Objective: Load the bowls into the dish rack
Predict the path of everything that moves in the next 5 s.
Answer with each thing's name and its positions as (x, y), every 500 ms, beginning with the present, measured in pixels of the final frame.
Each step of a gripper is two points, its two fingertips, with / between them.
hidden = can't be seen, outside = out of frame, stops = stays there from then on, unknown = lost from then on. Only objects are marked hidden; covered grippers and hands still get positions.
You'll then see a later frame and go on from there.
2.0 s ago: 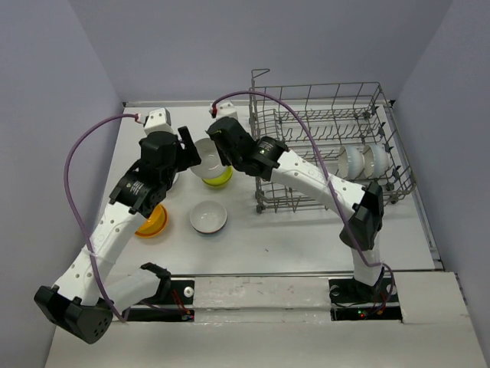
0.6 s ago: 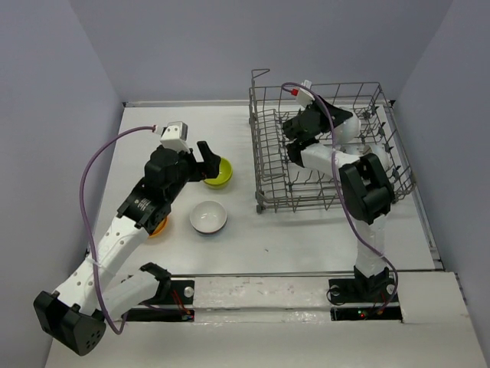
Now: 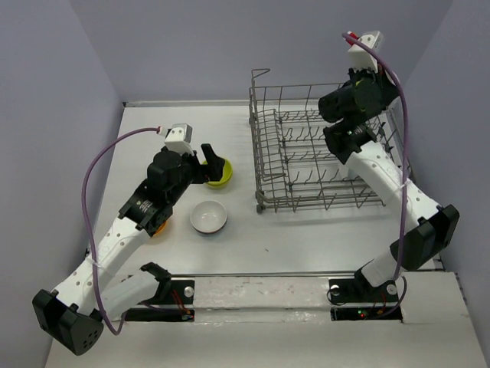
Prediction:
white bowl: (387, 86) (344, 123) hidden hidden (339, 138) (341, 142) (340, 148) (340, 149) stops
robot's left gripper: (198, 160)/(223, 160) (200, 160)/(225, 161) (200, 161)/(225, 161) (201, 161)/(226, 162) (202, 161)/(227, 162) (203, 162)/(228, 163) (204, 162)/(229, 164) (205, 163)/(230, 164) stops
robot's right gripper: (397, 87)/(397, 87) (358, 112)/(358, 112) (339, 109)/(339, 109) (337, 119)/(337, 119) (348, 127)/(348, 127) (349, 129)/(349, 129) (344, 131)/(344, 131) (344, 133)/(344, 133) (342, 135)/(342, 135) stops

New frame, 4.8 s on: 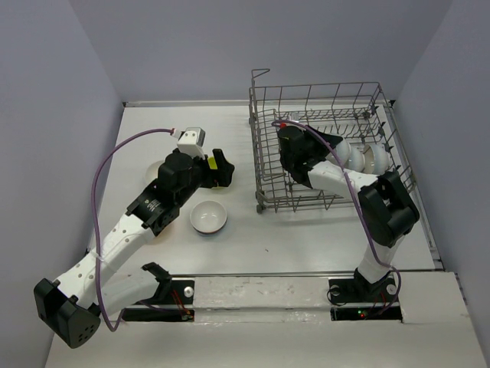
white bowl: (338, 153) (338, 153) (336, 155) (336, 155) (335, 156) (334, 156) (333, 156) stops
robot's right gripper: (342, 137)/(342, 137) (342, 137)/(342, 137) (342, 139)/(343, 137) (341, 139)/(342, 137) (338, 140)/(341, 136) (337, 141)/(340, 136) (336, 142)/(340, 135) (335, 143)/(340, 135) (335, 143)/(340, 134) stops

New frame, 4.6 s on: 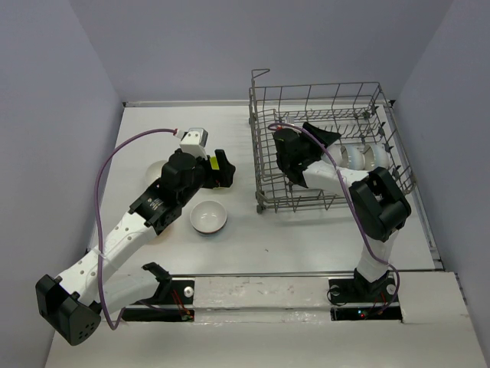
white bowl: (331, 158) (330, 159) (329, 160) (328, 162) (328, 164) stops
robot's left gripper: (208, 165)/(234, 167) (209, 165)/(234, 167) (209, 165)/(234, 167) (208, 165)/(234, 167) (208, 166)/(233, 168) (202, 164)/(228, 165) (185, 161)/(211, 157) (144, 172)/(166, 157) (133, 186)/(152, 169) (137, 189)/(151, 176) (144, 192)/(153, 184)
robot's right gripper: (333, 145)/(339, 134) (332, 147)/(340, 132) (330, 149)/(340, 132) (319, 154)/(328, 137) (319, 152)/(330, 135) (316, 144)/(334, 128) (306, 110)/(338, 103) (279, 145)/(306, 142) stops

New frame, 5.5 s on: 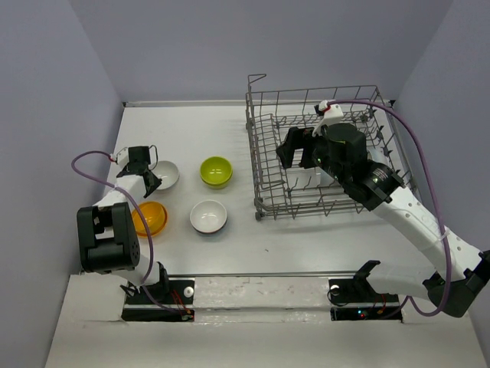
white bowl: (163, 175) (163, 175) (163, 175) (164, 175) (164, 172) (163, 167) (174, 153) (194, 134) (210, 118) (211, 119) (215, 121)
robot's left gripper: (148, 190)/(153, 186) (146, 184)/(150, 180) (145, 185)/(152, 179) (147, 184)/(149, 182) (148, 186)/(151, 183) (150, 185)/(150, 185) (147, 122)/(147, 122) (185, 123)/(185, 123) (190, 119)/(190, 119) (192, 119)/(192, 119) (195, 121)/(195, 121)
robot's right gripper: (278, 148)/(304, 143) (276, 148)/(303, 144) (276, 149)/(302, 144) (276, 151)/(302, 146) (275, 151)/(302, 146) (275, 152)/(301, 147) (259, 133)/(285, 129) (220, 108)/(243, 103) (224, 118)/(242, 114) (227, 112)/(239, 110) (228, 115)/(235, 113)

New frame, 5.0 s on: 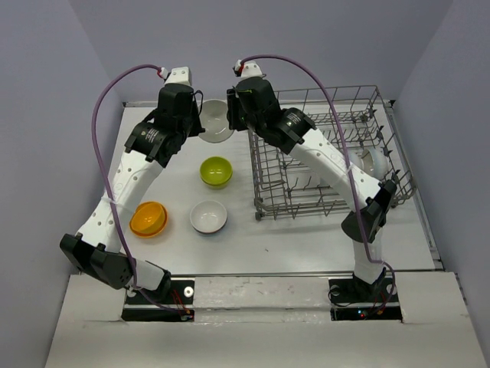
white bowl: (215, 121) (215, 121) (218, 122) (258, 117) (307, 111) (306, 126) (306, 138) (308, 149) (310, 154) stops
robot's left gripper: (195, 121)/(195, 121) (194, 121)/(194, 121) (190, 116)/(202, 115) (185, 110)/(203, 108) (182, 117)/(200, 115) (190, 124)/(207, 123) stops
robot's right gripper: (228, 115)/(235, 113) (232, 114)/(233, 114) (236, 115)/(237, 115) (257, 109)/(258, 109) (332, 104)/(333, 104) (317, 120)/(317, 119) (313, 133)/(313, 132) (314, 140)/(314, 140) stops

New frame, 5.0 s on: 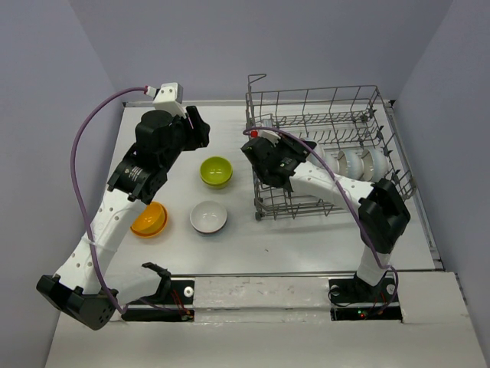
robot's left gripper: (192, 126)/(209, 125) (192, 127)/(210, 126) (193, 127)/(210, 126) (196, 128)/(213, 127) (204, 139)/(219, 138) (204, 140)/(220, 139) (205, 140)/(221, 139) (208, 140)/(223, 140) (211, 143)/(227, 143) stops
robot's right gripper: (315, 142)/(316, 142) (315, 144)/(315, 143) (315, 139)/(315, 139) (315, 137)/(315, 136) (315, 137)/(315, 137) (313, 139)/(313, 139) (304, 137)/(304, 137) (306, 139)/(306, 139) (308, 142)/(309, 142) stops

